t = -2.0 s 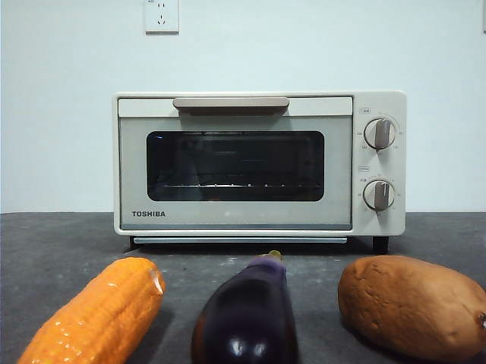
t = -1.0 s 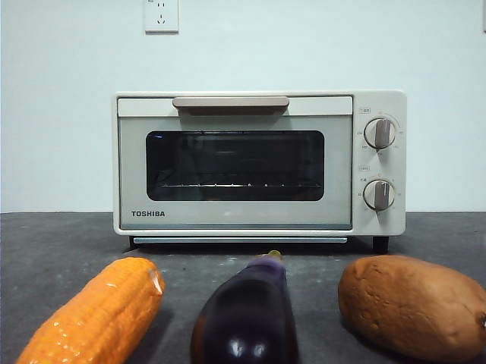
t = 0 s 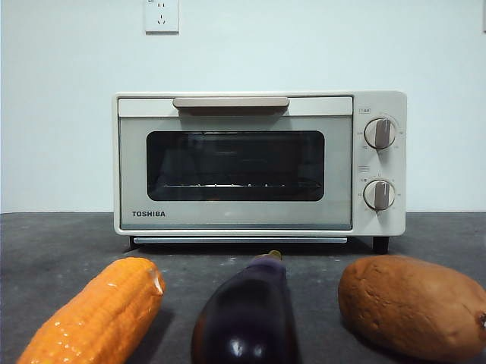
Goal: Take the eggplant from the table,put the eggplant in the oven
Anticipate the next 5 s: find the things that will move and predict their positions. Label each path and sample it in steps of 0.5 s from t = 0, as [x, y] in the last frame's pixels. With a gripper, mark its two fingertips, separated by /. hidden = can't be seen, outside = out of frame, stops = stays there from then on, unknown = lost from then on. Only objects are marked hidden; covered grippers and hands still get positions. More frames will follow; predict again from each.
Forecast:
purple eggplant: [246, 317] [246, 317] [246, 317] [246, 317] [259, 318] [366, 89] hidden hidden hidden hidden [456, 4]
oven door with glass window: [235, 162] [235, 162] [235, 162] [235, 162] [235, 162] [235, 162] [235, 162] [235, 162] [234, 163] [230, 232] [228, 244]
left gripper: outside [19, 36]/[22, 31] [34, 35]/[38, 29] [32, 44]/[36, 38] [35, 50]/[40, 43] [56, 52]/[61, 45] [170, 43]/[174, 37] [215, 92]/[220, 89] [212, 105]/[218, 102] [180, 37]/[189, 33] [48, 111]/[54, 106]
right gripper: outside [457, 0]/[473, 36] [327, 8]/[374, 72] [234, 182]/[308, 209] [213, 291]/[285, 293] [257, 114]/[301, 103] outside outside outside outside outside

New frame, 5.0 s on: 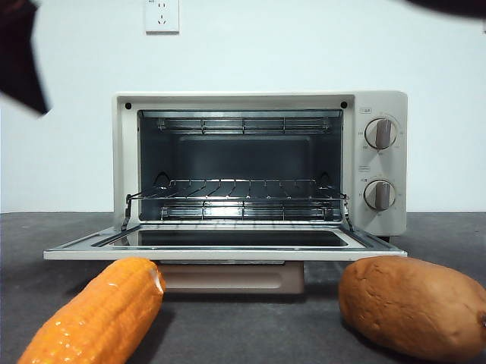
purple eggplant: [456, 4] [324, 147] [262, 165] [262, 170] [254, 173] [254, 174] [254, 174] [254, 174] [256, 165] [257, 161] [255, 166]
oven door with glass window: [228, 244] [228, 244] [227, 244] [225, 244] [225, 243] [225, 243] [225, 243] [225, 243] [233, 194] [237, 167] [237, 162]
left gripper: [43, 115]/[49, 109] [4, 172]/[9, 166] [18, 165]/[25, 158] [19, 164]/[26, 156] [21, 176]/[29, 168] [29, 179]/[36, 170] [43, 272]/[51, 264] [75, 280]/[83, 272] [105, 219]/[111, 213] [132, 148]/[136, 143] [112, 96]/[116, 91]
right gripper: outside [269, 159]/[282, 146] [224, 178]/[234, 162] [213, 181]/[227, 163] [209, 182]/[226, 160] [212, 161]/[222, 141] outside outside outside outside outside

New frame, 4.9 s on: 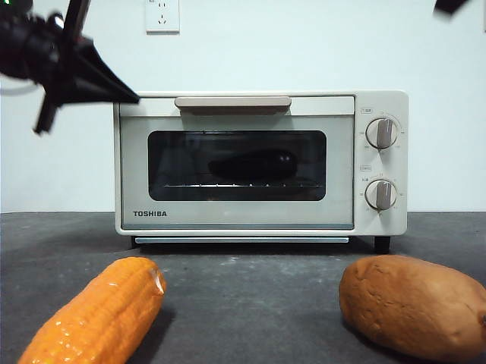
left gripper: [136, 103]/[140, 99] [51, 78]/[56, 72] outside outside outside outside outside outside outside outside outside

